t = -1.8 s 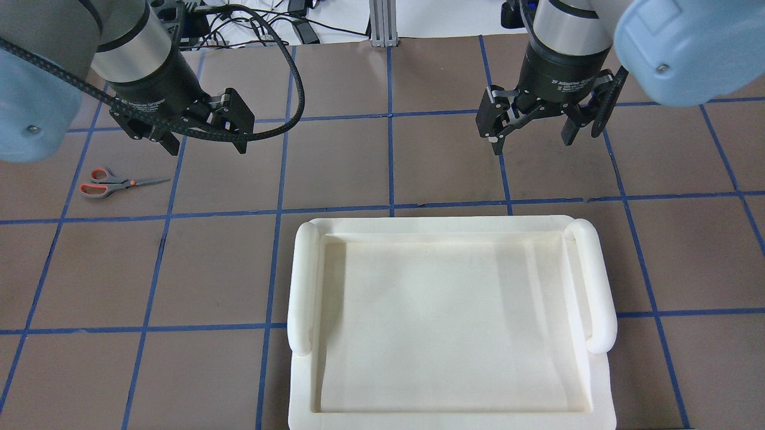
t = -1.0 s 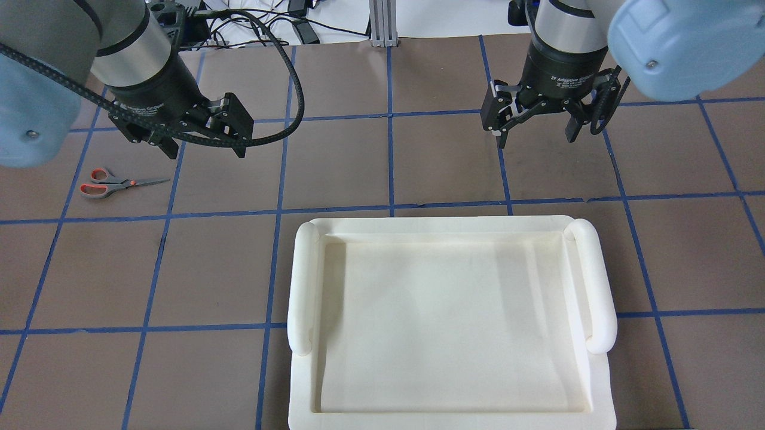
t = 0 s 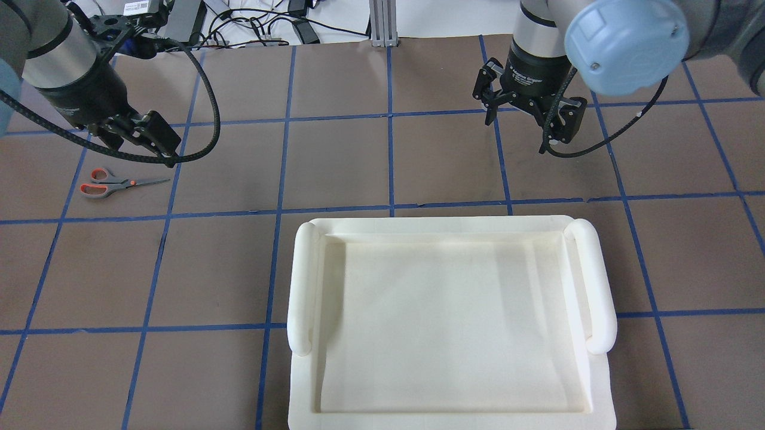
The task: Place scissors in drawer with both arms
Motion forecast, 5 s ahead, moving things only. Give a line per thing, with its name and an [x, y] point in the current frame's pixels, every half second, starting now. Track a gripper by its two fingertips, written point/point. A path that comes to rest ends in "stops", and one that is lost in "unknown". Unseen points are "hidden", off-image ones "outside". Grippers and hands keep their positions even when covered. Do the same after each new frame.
robot's left gripper: [124, 149]/[174, 164] [97, 145]/[135, 168] [82, 140]/[95, 176] [88, 143]/[79, 183] [92, 147]/[81, 184] [93, 150]/[82, 186] [96, 151]/[85, 187] stops
robot's right gripper: [492, 123]/[541, 149] [462, 137]/[494, 170] [439, 160]/[461, 195] [426, 174]/[439, 209] [421, 179]/[428, 214] [424, 188]/[428, 223] [423, 192]/[425, 226] [425, 193]/[427, 225] [427, 208]/[429, 238] [429, 215]/[430, 244] [428, 219]/[430, 247]

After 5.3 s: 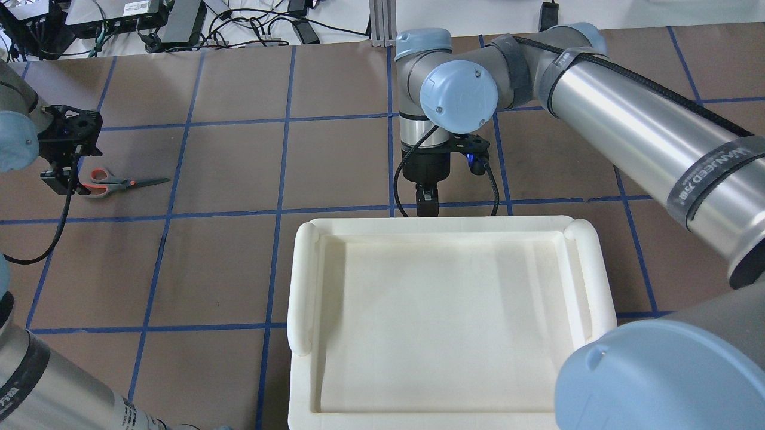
orange-handled scissors: [117, 183] [117, 183] [117, 183] [117, 183] [117, 183] [117, 183] [117, 183] [118, 184] [116, 184] [113, 178] [108, 162]
wooden drawer with white handle: hidden hidden hidden hidden [429, 289] [428, 278] [428, 268] [428, 261] [428, 253] [428, 245] [428, 240]
robot's left gripper: [100, 158]/[89, 193] [111, 166]/[98, 199] [117, 167]/[102, 200] [126, 166]/[111, 199] [126, 168]/[112, 201] [126, 171]/[112, 203] [127, 173]/[114, 203] [127, 179]/[118, 199] [125, 183]/[121, 195] [124, 176]/[119, 188] [116, 158]/[111, 171]
robot's right gripper: [428, 221]/[429, 249] [427, 224]/[429, 251] [427, 226]/[428, 252] [423, 214]/[426, 242] [417, 197]/[422, 227] [415, 184]/[421, 215] [414, 171]/[423, 202] [414, 162]/[425, 194] [415, 155]/[426, 186] [413, 148]/[425, 179] [414, 142]/[427, 173]

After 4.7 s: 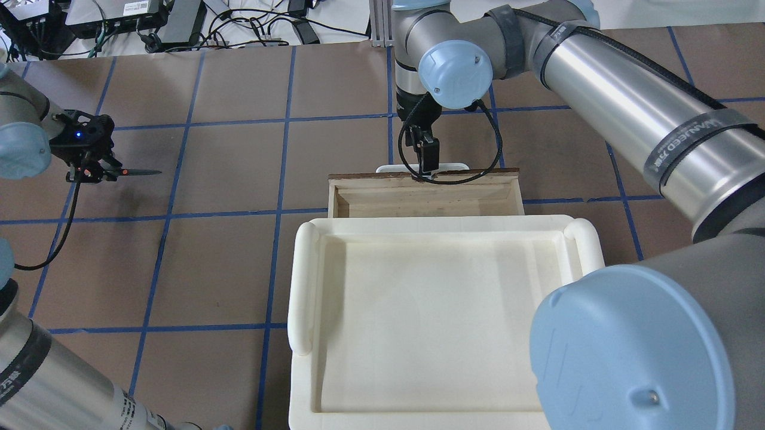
orange-handled scissors: [111, 171] [105, 155] [124, 151] [147, 148] [170, 147] [183, 149] [188, 149] [200, 150] [253, 148] [315, 151] [372, 169]
wooden drawer with white handle: [428, 242] [429, 237] [430, 232] [431, 228] [432, 223] stops
robot's left gripper: [121, 168]/[116, 180] [114, 150]/[109, 163] [122, 143]/[117, 157] [147, 138]/[142, 153] [181, 140]/[177, 156] [194, 144]/[191, 160] [198, 144]/[195, 160] [210, 145]/[207, 162] [235, 142]/[234, 159] [322, 145]/[322, 161] [377, 167]/[378, 182]
robot's right gripper: [413, 145]/[425, 176] [414, 143]/[427, 173] [415, 139]/[428, 169] [415, 129]/[428, 160] [416, 128]/[430, 158] [418, 123]/[432, 153] [418, 109]/[434, 142] [434, 83]/[471, 113] [484, 61]/[542, 74] [514, 64]/[578, 61] [522, 68]/[586, 57]

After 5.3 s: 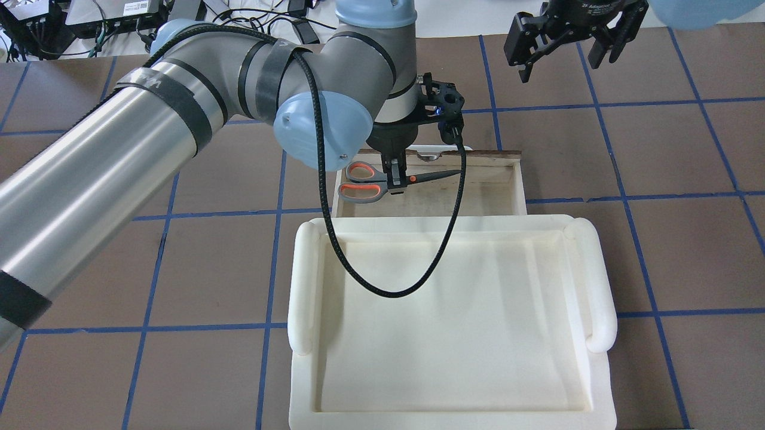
orange-handled scissors: [394, 180] [402, 190] [408, 200] [411, 206] [414, 211] stops
robot's left gripper: [395, 177]/[397, 192] [405, 185]/[407, 200] [409, 196]/[411, 211] [414, 204]/[415, 218] [414, 208]/[416, 223] [418, 206]/[422, 233] [410, 175]/[416, 221] [365, 123]/[381, 172] [290, 101]/[331, 143] [202, 131]/[263, 144] [190, 148]/[252, 145]
robot's right gripper: [525, 76]/[588, 64] [520, 85]/[584, 75] [513, 86]/[578, 81] [514, 90]/[579, 85] [513, 92]/[577, 87] stops

